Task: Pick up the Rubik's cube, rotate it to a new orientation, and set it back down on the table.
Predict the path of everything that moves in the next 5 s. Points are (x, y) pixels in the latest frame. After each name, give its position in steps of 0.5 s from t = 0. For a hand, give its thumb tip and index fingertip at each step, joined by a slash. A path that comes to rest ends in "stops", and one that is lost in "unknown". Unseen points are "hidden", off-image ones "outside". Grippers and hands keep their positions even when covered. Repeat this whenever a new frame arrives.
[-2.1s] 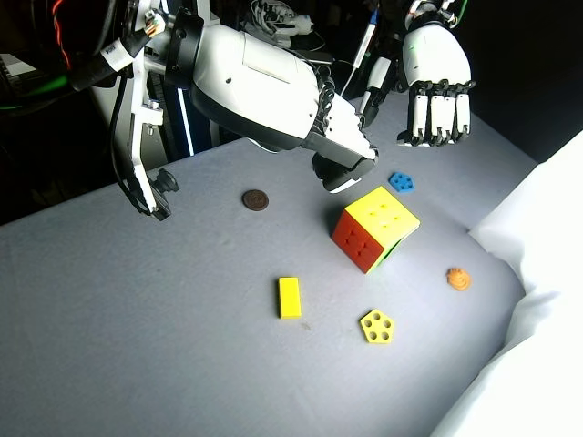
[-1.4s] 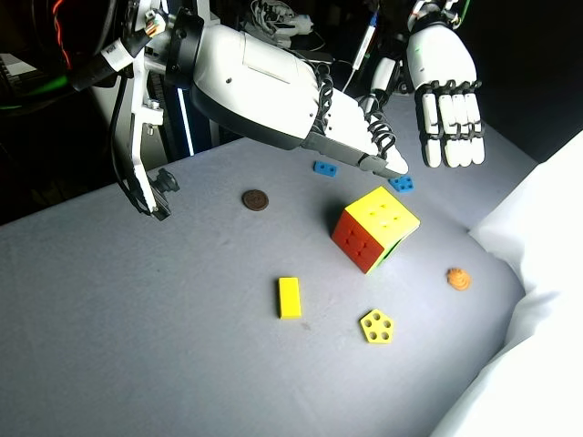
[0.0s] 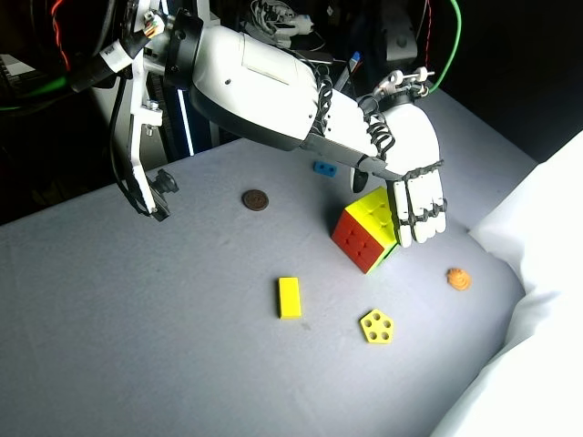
Rubik's cube: (374, 229) (374, 229) (374, 229) (374, 229) (373, 225) (371, 221) (371, 216) (379, 206) (386, 195) (389, 192) (392, 191)
left robot hand: (278, 146)/(401, 171) (278, 147)/(400, 173) (278, 146)/(400, 172) (277, 147)/(399, 173) (275, 155)/(390, 176) (273, 163)/(380, 179) (273, 168)/(373, 178) (278, 162)/(374, 160) (283, 156)/(375, 143) (290, 165)/(373, 152) (297, 178)/(370, 168)
right robot hand: (356, 189)/(405, 244) (362, 198)/(412, 249) (361, 202)/(412, 257) (361, 204)/(412, 261) (362, 199)/(409, 254) (363, 193)/(405, 248) (364, 187)/(405, 240) (365, 177)/(415, 230) (366, 166)/(426, 220) (367, 163)/(429, 216) (367, 161)/(431, 215)

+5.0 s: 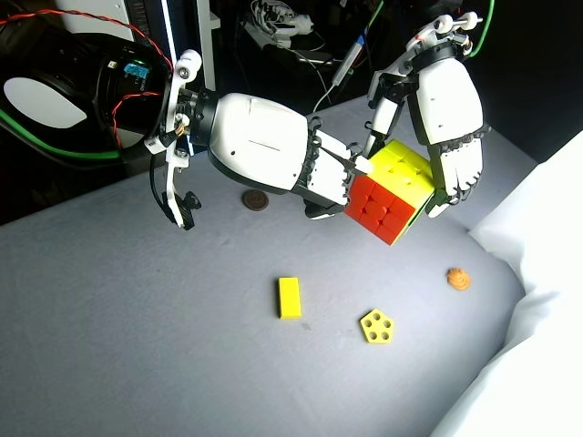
Rubik's cube: (392, 191) (392, 191) (394, 189) (395, 190) (398, 189) (401, 188) (405, 186) (407, 186) (408, 186) (410, 187) (414, 187)
left robot hand: (297, 178)/(370, 168) (296, 181)/(368, 171) (297, 184)/(366, 175) (300, 180)/(368, 171) (303, 181)/(371, 171) (306, 182)/(373, 171) (309, 184)/(375, 172) (312, 186)/(373, 174) (314, 188)/(369, 178) (318, 192)/(369, 183) (325, 198)/(374, 189)
right robot hand: (367, 161)/(431, 215) (367, 161)/(431, 215) (369, 162)/(432, 214) (370, 162)/(433, 214) (372, 163)/(436, 213) (375, 163)/(439, 212) (377, 164)/(441, 211) (380, 164)/(444, 211) (381, 165)/(446, 211) (384, 165)/(449, 211) (387, 165)/(455, 210)

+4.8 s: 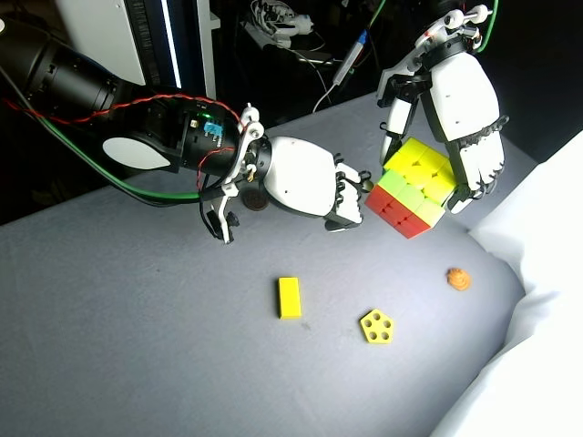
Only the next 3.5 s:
Rubik's cube: (413, 187) (417, 188) (405, 190) (393, 193) (374, 205) (352, 218) (347, 223) (347, 226)
left robot hand: (322, 197)/(373, 188) (328, 200)/(375, 190) (326, 185)/(381, 173) (324, 169)/(386, 156) (325, 177)/(394, 167) (327, 192)/(403, 186) stops
right robot hand: (385, 165)/(453, 210) (390, 166)/(458, 210) (382, 164)/(445, 214) (374, 162)/(431, 217) (359, 172)/(409, 225) (341, 184)/(385, 235) (336, 187)/(386, 239) (333, 188)/(393, 243)

